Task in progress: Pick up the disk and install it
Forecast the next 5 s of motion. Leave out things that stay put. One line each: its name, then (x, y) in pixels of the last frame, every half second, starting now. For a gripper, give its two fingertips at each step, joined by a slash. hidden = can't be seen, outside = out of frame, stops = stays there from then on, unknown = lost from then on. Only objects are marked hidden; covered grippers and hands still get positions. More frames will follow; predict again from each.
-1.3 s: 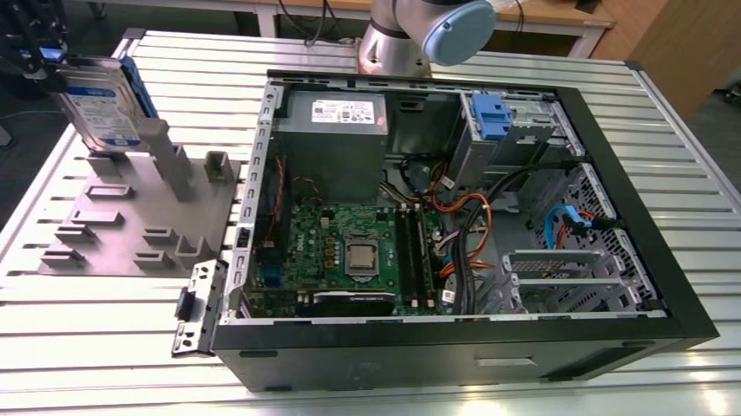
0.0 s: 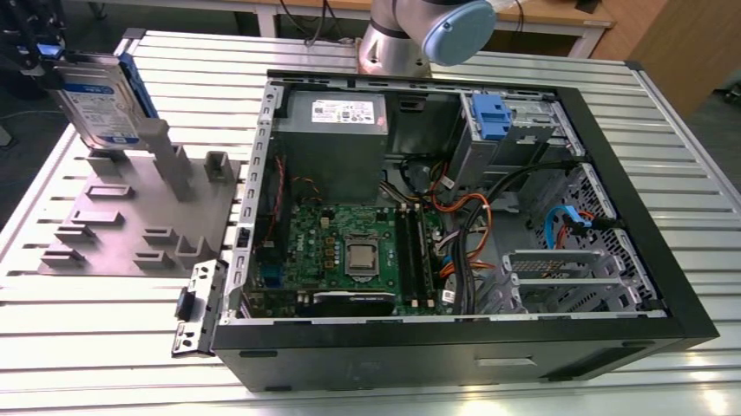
gripper: (69, 74)/(58, 88) (68, 73)/(57, 87) (66, 71)/(56, 85) (65, 68)/(54, 82) (64, 66)/(53, 80) (63, 65)/(52, 79) stops

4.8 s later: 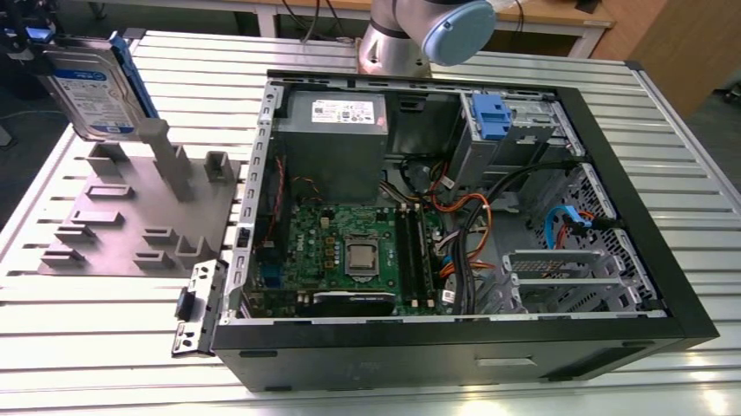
gripper: (60, 61)/(49, 75) (60, 61)/(49, 75) (59, 59)/(48, 73) (57, 56)/(46, 70) (56, 54)/(44, 68) (55, 52)/(43, 66) (54, 51)/(42, 64) stops

